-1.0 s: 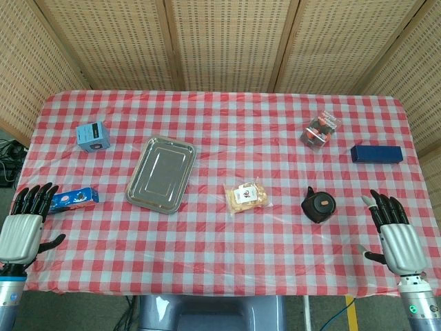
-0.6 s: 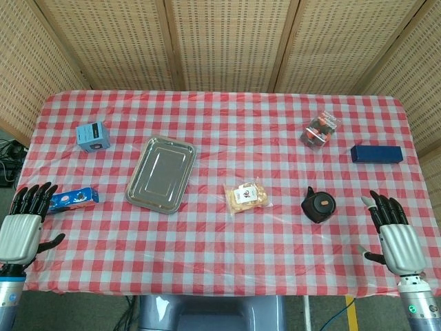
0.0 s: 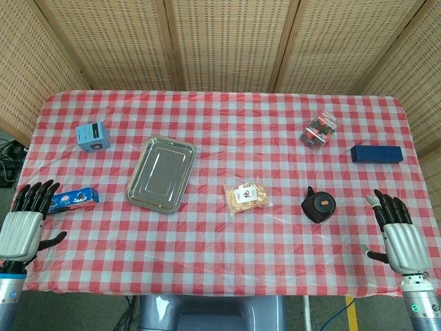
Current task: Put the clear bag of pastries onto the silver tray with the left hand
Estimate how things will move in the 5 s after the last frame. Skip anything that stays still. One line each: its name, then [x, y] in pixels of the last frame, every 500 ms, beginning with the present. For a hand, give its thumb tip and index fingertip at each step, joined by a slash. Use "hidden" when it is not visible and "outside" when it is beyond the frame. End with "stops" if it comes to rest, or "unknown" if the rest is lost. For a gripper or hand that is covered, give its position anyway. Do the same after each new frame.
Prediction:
clear bag of pastries: [247, 197] [247, 197] [247, 197] [247, 197] [247, 197] [246, 197] [246, 194] [237, 181] [198, 164] [160, 163] [163, 175]
left robot hand: [66, 233]/[59, 183] [103, 203]/[112, 154] [164, 188]/[187, 146] [203, 201]/[233, 165] [221, 210]/[253, 178] [231, 210]/[259, 183] [234, 205]/[258, 183] [224, 193]/[246, 169] [183, 177]/[201, 151] [146, 175]/[161, 148] [151, 186]/[165, 154]
right robot hand: [360, 246]/[366, 196] [364, 243]/[372, 192] [377, 243]/[385, 188] [379, 236]/[396, 185] [384, 234]/[404, 183] [389, 233]/[411, 181] [391, 232]/[413, 181] [388, 233]/[412, 181] [382, 235]/[404, 183] [377, 237]/[397, 185] [375, 239]/[392, 186]

